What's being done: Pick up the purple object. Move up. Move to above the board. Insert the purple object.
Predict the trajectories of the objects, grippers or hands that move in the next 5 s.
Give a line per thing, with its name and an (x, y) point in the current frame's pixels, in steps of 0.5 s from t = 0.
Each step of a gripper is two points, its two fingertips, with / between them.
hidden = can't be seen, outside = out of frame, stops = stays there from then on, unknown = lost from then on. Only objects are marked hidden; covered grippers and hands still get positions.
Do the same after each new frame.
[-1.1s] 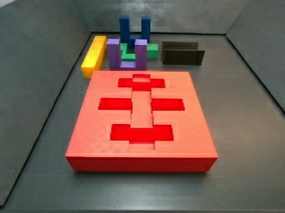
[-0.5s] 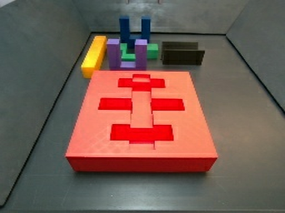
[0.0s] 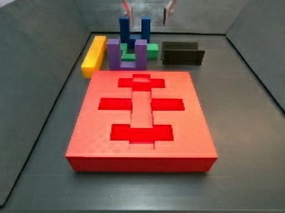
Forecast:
purple U-shaped block: (127, 57) (127, 57) (127, 57) (127, 57) (126, 58) (127, 56) (126, 56) (125, 57) (125, 39) (121, 4) hidden
gripper: (164, 22)/(132, 23) (163, 31)/(130, 32) (161, 40)/(128, 40) (159, 47)/(127, 46) (156, 56)/(125, 54) (147, 54)/(133, 53) (146, 53)/(132, 53) (144, 55)/(130, 55) (146, 39)/(131, 38) outside outside

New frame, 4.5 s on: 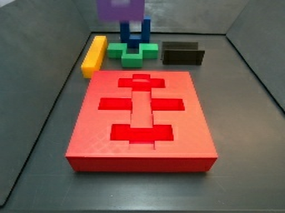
purple U-shaped block: (121, 4) hidden hidden hidden (115, 2) (120, 16) (128, 30) (134, 55) (139, 78) (145, 94) (150, 109)
gripper: outside outside outside outside outside outside (182, 6)/(142, 7) (185, 49)/(150, 50) (186, 84)/(155, 84) (193, 98)/(165, 98) (187, 106)/(161, 105)

